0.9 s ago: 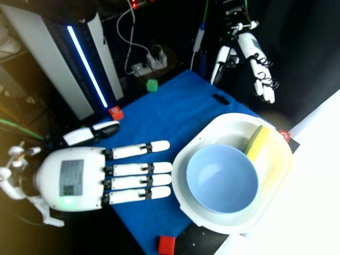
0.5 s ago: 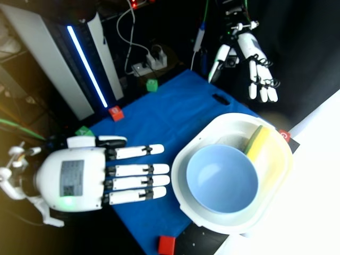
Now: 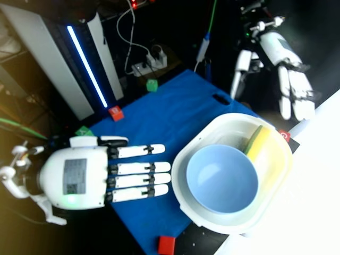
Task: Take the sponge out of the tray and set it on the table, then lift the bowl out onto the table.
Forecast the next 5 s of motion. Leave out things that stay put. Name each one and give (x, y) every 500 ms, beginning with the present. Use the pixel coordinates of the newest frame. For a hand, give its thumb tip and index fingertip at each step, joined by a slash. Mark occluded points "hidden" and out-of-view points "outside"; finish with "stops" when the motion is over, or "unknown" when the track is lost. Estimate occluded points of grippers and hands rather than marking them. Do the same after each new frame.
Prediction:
yellow and green sponge: (257, 145) (254, 146) (252, 147) (244, 129) (217, 99) (188, 91) (188, 96) (187, 100) stops
left robot hand: (127, 141)/(164, 149) (129, 142)/(166, 149) (131, 145)/(167, 149) (132, 145)/(166, 149) (131, 139)/(166, 146) (132, 140)/(167, 146) (132, 139)/(167, 145) (132, 133)/(166, 139) (138, 131)/(181, 131) (173, 143)/(214, 137) (190, 153)/(227, 155)
right robot hand: (233, 98)/(286, 118) (238, 118)/(278, 140) (241, 131)/(269, 154) (243, 115)/(266, 125) (218, 82)/(228, 93) (192, 76)/(197, 87) (186, 74)/(201, 92) (186, 66)/(207, 89) (200, 69)/(243, 76) (194, 71)/(248, 79) (189, 73)/(240, 81)

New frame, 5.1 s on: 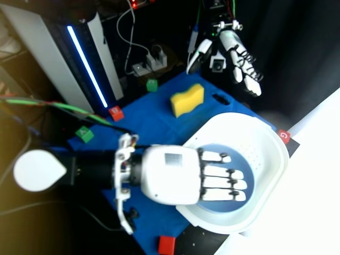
light blue bowl: (218, 178) (222, 180) (226, 181) (227, 182) (226, 189) (217, 190) (210, 165) (202, 140) (183, 128) (153, 133) (152, 130)
white perforated tray: (229, 173) (229, 173) (229, 173) (229, 173) (229, 174) (227, 174) (226, 177) (224, 180) (223, 182) stops
left robot hand: (194, 155)/(230, 159) (194, 158)/(233, 162) (194, 159)/(233, 163) (192, 161)/(229, 167) (190, 164)/(211, 167) (188, 164)/(205, 168) (178, 147)/(195, 147) (168, 130)/(185, 126) (151, 121)/(167, 116) (130, 121)/(146, 116) (125, 109)/(152, 101)
right robot hand: (188, 73)/(239, 81) (187, 74)/(235, 83) (186, 74)/(233, 85) (186, 76)/(232, 87) (186, 77)/(231, 88) (185, 78)/(230, 89) (186, 78)/(230, 89) (187, 78)/(230, 89) (188, 76)/(232, 87) (190, 73)/(234, 83) (189, 72)/(234, 81)

